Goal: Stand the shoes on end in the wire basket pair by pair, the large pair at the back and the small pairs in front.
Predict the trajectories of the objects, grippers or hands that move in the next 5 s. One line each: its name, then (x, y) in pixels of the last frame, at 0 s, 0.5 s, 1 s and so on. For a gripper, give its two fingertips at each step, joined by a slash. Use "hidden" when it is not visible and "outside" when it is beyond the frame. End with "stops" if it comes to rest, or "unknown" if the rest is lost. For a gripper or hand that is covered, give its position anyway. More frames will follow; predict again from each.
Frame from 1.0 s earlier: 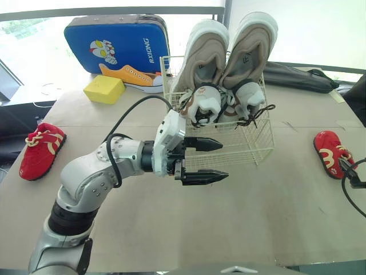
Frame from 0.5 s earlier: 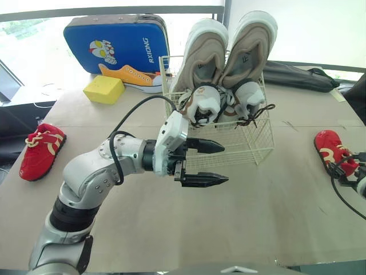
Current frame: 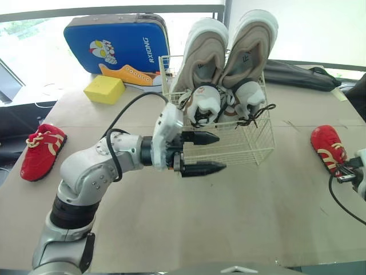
small red shoe: (330, 151) (295, 136) (220, 140) (209, 122) (198, 104) (194, 107) (222, 99) (231, 111) (235, 129) (242, 132) (239, 131)
small red shoe: (42, 152) (35, 154) (35, 152) (36, 152) (37, 151) (34, 152) (33, 153) (33, 153) (33, 154) (35, 153) (32, 155)
left gripper: (220, 139)/(226, 166) (205, 109)/(209, 115) (222, 137)/(230, 139) (209, 124)/(216, 123) (196, 110)/(202, 107) (192, 115)/(198, 115) (180, 126)/(186, 141) (180, 139)/(186, 161) (182, 152)/(190, 179) (171, 157)/(182, 182) (120, 142)/(133, 152)
right gripper: (335, 166)/(343, 164) (322, 128)/(329, 140) (244, 121)/(255, 130) (231, 122)/(238, 119) (217, 123)/(220, 109) (208, 124)/(212, 115) (232, 119)/(238, 111) (242, 127)/(246, 119) (248, 140)/(251, 129) (254, 148)/(260, 124) (253, 142)/(261, 114)

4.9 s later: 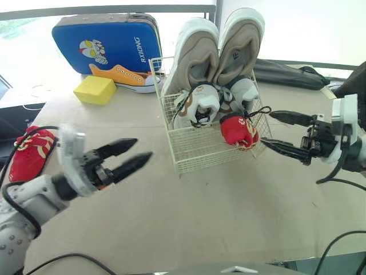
small red shoe: (31, 155) (32, 154) (32, 157) (61, 160) (110, 165) (143, 171) (155, 167) (174, 145) (194, 122) (204, 123) (208, 139)
left gripper: (138, 140)/(153, 153) (48, 150)/(56, 150) (22, 164)/(27, 158) (53, 172)/(60, 167) (101, 175)/(108, 171) (127, 173)/(133, 172) (128, 160)/(134, 160) (152, 142)/(159, 141) (176, 123)/(183, 123) (188, 123)/(194, 126) (194, 135)/(197, 144)
right gripper: (260, 140)/(269, 113) (226, 150)/(230, 115) (215, 154)/(218, 114) (219, 154)/(224, 116) (220, 155)/(225, 118) (219, 159)/(225, 122) (227, 164)/(233, 129) (243, 162)/(250, 129) (259, 160)/(267, 130) (264, 160)/(273, 130) (262, 162)/(272, 131)

